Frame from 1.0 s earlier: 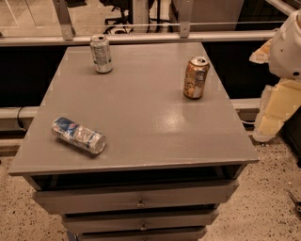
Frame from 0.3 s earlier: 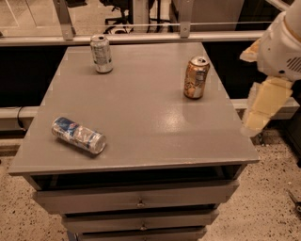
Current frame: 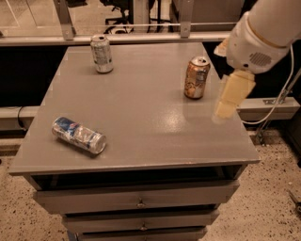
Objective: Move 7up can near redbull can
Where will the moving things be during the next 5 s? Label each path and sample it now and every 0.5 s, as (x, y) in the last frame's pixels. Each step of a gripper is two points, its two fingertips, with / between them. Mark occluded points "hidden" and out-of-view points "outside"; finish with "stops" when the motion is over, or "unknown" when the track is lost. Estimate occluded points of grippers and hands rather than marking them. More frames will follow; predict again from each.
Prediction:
silver and green 7up can: (101, 54) (101, 54) (101, 54) (101, 54) (101, 54) (101, 54) (101, 54) (101, 54) (99, 55) (99, 51) (97, 49)
robot gripper: (217, 120)/(214, 52) (179, 99)/(179, 36) (167, 91)/(167, 30) (147, 84)/(159, 31) (124, 72)/(142, 31) (103, 66)/(120, 32) (88, 62)/(104, 33) (81, 59)/(94, 36) (82, 56)/(89, 43) (83, 51)/(90, 39) (81, 51)/(88, 36)

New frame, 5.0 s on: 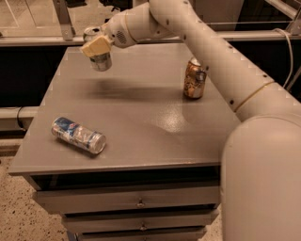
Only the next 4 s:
silver and green 7up can: (97, 49) (98, 67) (98, 83) (93, 92) (89, 98) (87, 101) stops
robot gripper: (81, 51)/(88, 36) (81, 72)/(88, 52) (81, 90)/(87, 65) (77, 100)/(83, 74) (74, 106)/(80, 79) (72, 109)/(77, 83) (76, 116)/(78, 79) (88, 120)/(88, 71) (109, 115)/(109, 63)

